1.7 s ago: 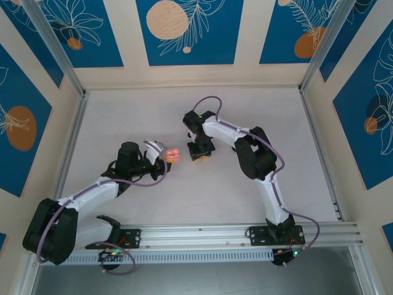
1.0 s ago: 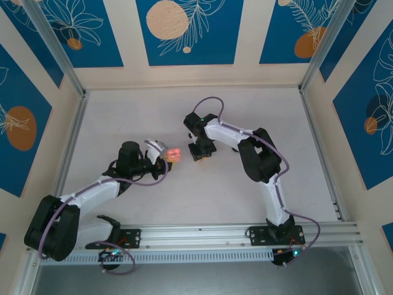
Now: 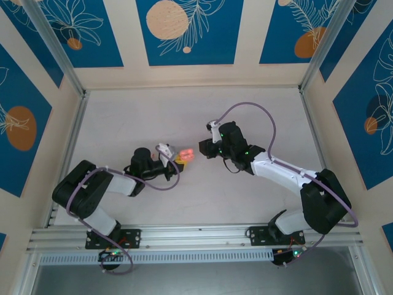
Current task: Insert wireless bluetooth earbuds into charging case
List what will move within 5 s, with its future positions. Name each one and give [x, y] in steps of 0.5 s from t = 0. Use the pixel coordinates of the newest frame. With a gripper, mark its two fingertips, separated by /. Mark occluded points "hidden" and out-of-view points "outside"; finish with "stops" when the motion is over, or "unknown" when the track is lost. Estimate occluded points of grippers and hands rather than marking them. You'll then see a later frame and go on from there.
pink charging case: [187, 155] [187, 153] [187, 152] [186, 151] [185, 151] [185, 151] [185, 151] [185, 150] [166, 138] [139, 142] [130, 145]
pink earbud: hidden [193, 151] [192, 150] [190, 150] [188, 151] [186, 151] [185, 151] [185, 150] [166, 138] [139, 141] [130, 144]
robot's left gripper: [186, 158]/[188, 161] [187, 156]/[188, 159] [187, 156]/[189, 158] [187, 154]/[189, 157] [186, 154]/[188, 157] [186, 154]/[188, 157] [186, 154]/[188, 156] [185, 153]/[187, 156] [165, 142]/[168, 144] [139, 145]/[142, 145] [132, 148]/[135, 147]
robot's right gripper: [203, 141]/[207, 140] [197, 145]/[200, 144] [196, 145]/[199, 144] [194, 145]/[197, 144] [192, 147]/[197, 145] [189, 149]/[196, 145] [192, 142]/[199, 139] [195, 146]/[199, 144] [187, 143]/[193, 141] [164, 150]/[173, 147] [155, 153]/[164, 149]

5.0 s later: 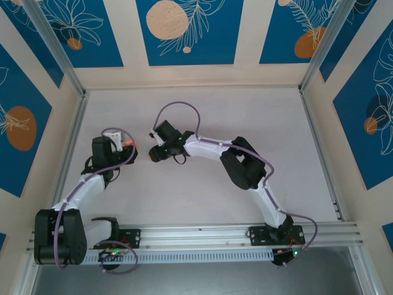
pink earbud: [151, 157] [153, 158] [155, 160] [157, 161] hidden hidden hidden [157, 161] [159, 162] [165, 165] [189, 170]
robot's right gripper: [155, 153]/[164, 149] [151, 154]/[159, 150] [152, 153]/[157, 150] [163, 160]/[167, 157] [174, 157]/[179, 154] [156, 154]/[163, 154] [154, 160]/[162, 161] [154, 159]/[161, 159] [156, 159]/[160, 160] [161, 162]/[165, 162] [184, 169]/[187, 169]

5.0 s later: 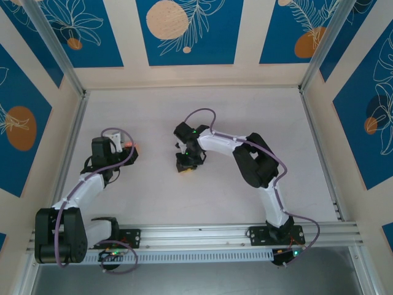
pink charging case: [131, 147] [131, 146] [131, 146] [131, 146] [131, 146] [137, 145] [160, 147] [179, 153] stops
pink earbud: [131, 146] [131, 145] [131, 144] [131, 144] [131, 144] [137, 143] [160, 146] [179, 152] [182, 153] hidden hidden
robot's left gripper: [133, 150]/[135, 149] [133, 149]/[136, 149] [133, 148]/[136, 148] [133, 148]/[136, 148] [133, 148]/[136, 148] [135, 147]/[138, 147] [163, 151]/[165, 152] [181, 157]/[183, 159] [185, 156]/[186, 159] stops
robot's right gripper: [184, 169]/[188, 169] [192, 169]/[199, 167] [188, 162]/[197, 160] [189, 168]/[197, 166] [190, 168]/[196, 167] [192, 168]/[196, 167] [201, 155]/[206, 155] [199, 144]/[203, 144] [187, 144]/[191, 142] [182, 149]/[186, 147] [180, 149]/[183, 147]

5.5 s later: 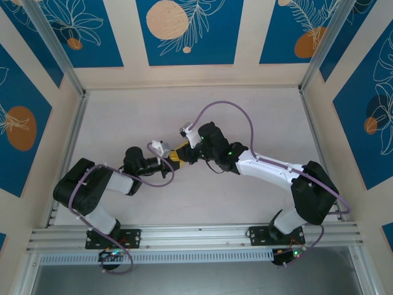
robot's right gripper: [179, 147]/[182, 144] [178, 146]/[181, 144] [177, 149]/[180, 146] [176, 150]/[179, 147] [176, 153]/[179, 150] [175, 155]/[178, 151] [175, 158]/[179, 152] [175, 157]/[181, 150] [177, 155]/[183, 148] [181, 150]/[189, 145] [178, 151]/[189, 150]

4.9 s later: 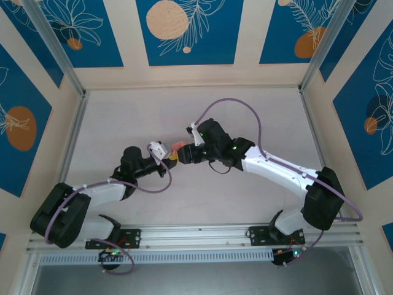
robot's right gripper: [182, 151]/[191, 149] [176, 151]/[189, 150] [174, 147]/[187, 147] [175, 147]/[187, 148] [183, 145]/[189, 145] [175, 146]/[178, 147] [172, 150]/[175, 150] [170, 150]/[173, 151] [171, 151]/[174, 151] [176, 151]/[179, 152] [173, 152]/[182, 152]

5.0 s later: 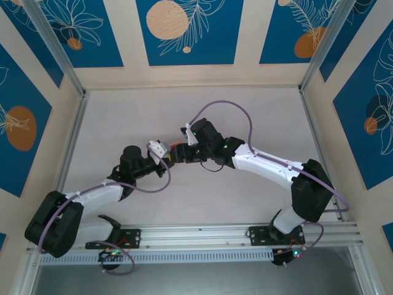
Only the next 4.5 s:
robot's right gripper: [173, 152]/[182, 152] [179, 147]/[185, 147] [179, 148]/[182, 148] [178, 150]/[182, 150] [179, 149]/[182, 149] [180, 147]/[183, 147] [181, 145]/[184, 145] [179, 148]/[182, 148] [177, 148]/[180, 148] [182, 146]/[188, 145]

